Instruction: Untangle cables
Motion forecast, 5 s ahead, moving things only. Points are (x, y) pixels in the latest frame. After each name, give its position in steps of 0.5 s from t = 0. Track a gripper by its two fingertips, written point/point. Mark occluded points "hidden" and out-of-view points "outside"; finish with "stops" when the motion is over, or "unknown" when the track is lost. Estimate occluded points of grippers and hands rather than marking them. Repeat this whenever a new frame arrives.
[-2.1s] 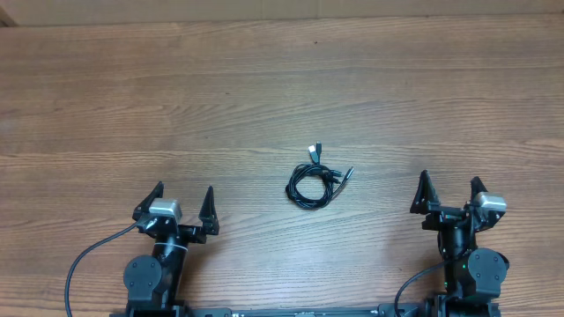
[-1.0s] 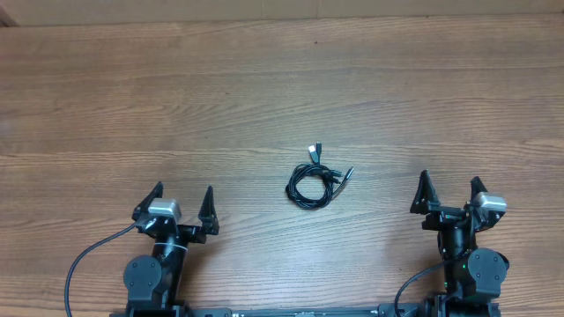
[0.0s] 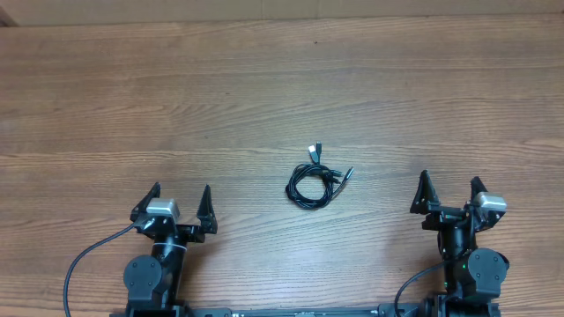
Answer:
coiled black cable bundle: (316, 181) (316, 181) (316, 181) (316, 181) (316, 181) (316, 181) (316, 181) (316, 181) (315, 175) (314, 164) (299, 178)
robot's left gripper: (161, 186)/(206, 187) (163, 186)/(209, 189) (169, 188)/(214, 193) (172, 186)/(217, 193) (180, 167)/(225, 175) (237, 156)/(275, 175) (254, 146)/(286, 164) (281, 149)/(303, 171) (291, 163)/(307, 182) (296, 163)/(297, 163) (273, 165)/(294, 167)

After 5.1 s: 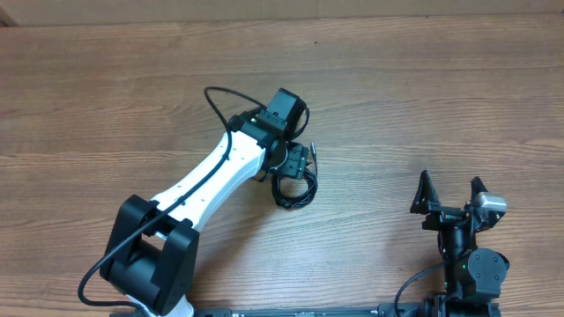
coiled black cable bundle: (295, 181) (295, 181) (295, 181) (294, 181) (295, 183) (297, 179) (302, 178) (311, 168) (324, 160) (327, 157) (327, 155)
robot's left gripper: (268, 161)/(298, 168) (272, 162)/(288, 174) (272, 174)/(282, 178) (275, 179)/(276, 179) (279, 183)/(280, 183) (278, 179)/(279, 180) (280, 179)/(280, 179) (292, 168)/(293, 168) (307, 156)/(308, 156) (316, 160)/(316, 161) (313, 151)/(314, 152)
robot's right gripper: (427, 173)/(472, 179) (427, 173)/(472, 179) (427, 173)/(472, 179) (427, 173)/(472, 179) (427, 173)/(472, 179) (392, 187)/(427, 176) (391, 194)/(414, 201) (382, 186)/(394, 199) (359, 176)/(368, 194) (331, 170)/(332, 171) (329, 168)/(330, 168)

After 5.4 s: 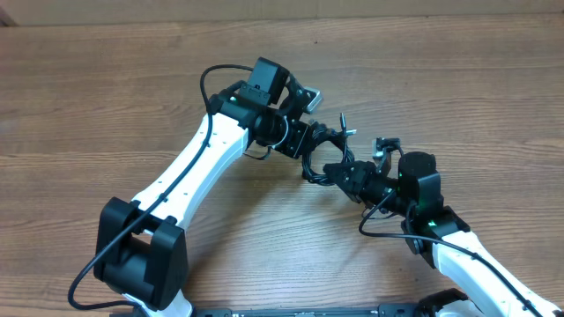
coiled black cable bundle: (327, 153) (330, 159) (330, 159) (330, 159) (330, 159) (331, 160) (333, 163) (335, 166) (309, 162) (300, 162) (298, 163)
robot's left gripper: (310, 145)/(310, 145) (282, 151)/(307, 156) (287, 158)/(309, 157) (314, 163)/(325, 180) (318, 164)/(323, 174) (319, 162)/(324, 169) (319, 164)/(323, 171) (323, 173)/(324, 173) (288, 153)/(288, 153) (279, 148)/(280, 148) (278, 153)/(278, 153)
robot's right gripper: (327, 169)/(329, 171) (330, 168)/(331, 170) (339, 157)/(339, 159) (335, 165)/(336, 166) (334, 166)/(334, 167) (334, 165)/(334, 166) (333, 166)/(333, 167) (333, 164)/(333, 168) (330, 168)/(331, 179) (338, 180)/(345, 194) (352, 188)/(363, 207)

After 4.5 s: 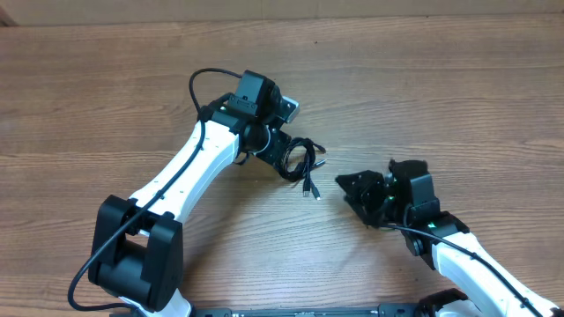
coiled black cable bundle: (300, 162) (298, 163) (301, 166) (304, 174) (307, 182) (299, 175) (289, 165) (285, 160) stops
robot's left gripper: (279, 148)/(280, 148) (278, 153)/(278, 153) (284, 158)/(284, 158) (289, 161)/(289, 161) (299, 162)/(302, 166) (262, 124)/(295, 141) (271, 117)/(292, 125) (270, 115)/(280, 134) (282, 139)/(282, 140) (281, 139)/(281, 139) (270, 121)/(290, 152)
robot's right gripper: (338, 180)/(345, 194) (352, 188)/(363, 207) (352, 185)/(366, 208) (336, 164)/(348, 178) (338, 164)/(345, 183) (350, 182)/(360, 202) (356, 188)/(369, 210) stops

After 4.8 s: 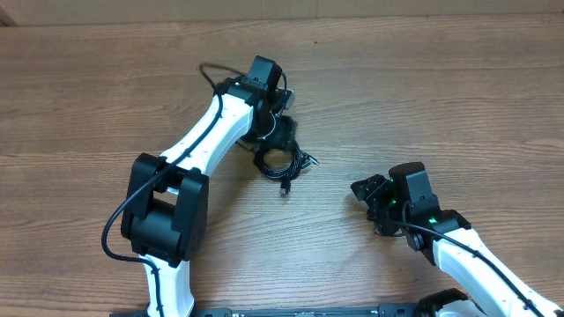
coiled black cable bundle: (281, 162) (281, 162) (281, 162) (300, 149) (301, 149) (300, 145) (313, 144) (325, 128) (331, 137) (338, 139) (345, 134)
robot's left gripper: (267, 139)/(293, 146) (280, 110)/(287, 147) (289, 139)/(289, 156) (290, 133)/(293, 134) (271, 145)/(297, 149) (279, 141)/(283, 141) (295, 138)/(295, 138) (303, 131)/(303, 131) (315, 145)/(315, 144) (318, 143)/(318, 143) (338, 128)/(338, 128)
robot's right gripper: (355, 188)/(369, 210) (354, 188)/(370, 211) (354, 187)/(370, 210) (354, 187)/(370, 209) (356, 187)/(372, 210) (355, 187)/(371, 210) (340, 182)/(357, 199) (330, 161)/(337, 183) (334, 156)/(335, 176) (336, 168)/(336, 168) (339, 183)/(339, 183)

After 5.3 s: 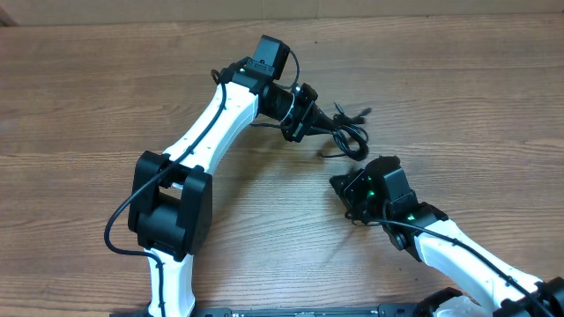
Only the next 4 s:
coiled black cable bundle: (350, 134) (332, 131) (331, 133) (333, 138) (341, 138) (337, 134) (325, 173) (329, 168) (331, 165)
robot's left gripper: (337, 128)/(337, 128) (320, 125)/(320, 125) (330, 132)/(331, 132) (331, 143)/(331, 143) (333, 145)/(333, 145) (317, 129)/(317, 129) (291, 106)/(299, 94) (254, 151)/(287, 142) (272, 164)/(303, 160)
robot's right gripper: (334, 182)/(338, 189) (333, 165)/(334, 189) (335, 152)/(330, 174) (339, 151)/(334, 167) (343, 157)/(343, 158) (335, 162)/(335, 162) (333, 194)/(333, 194) (336, 188)/(338, 190) (331, 180)/(345, 196)

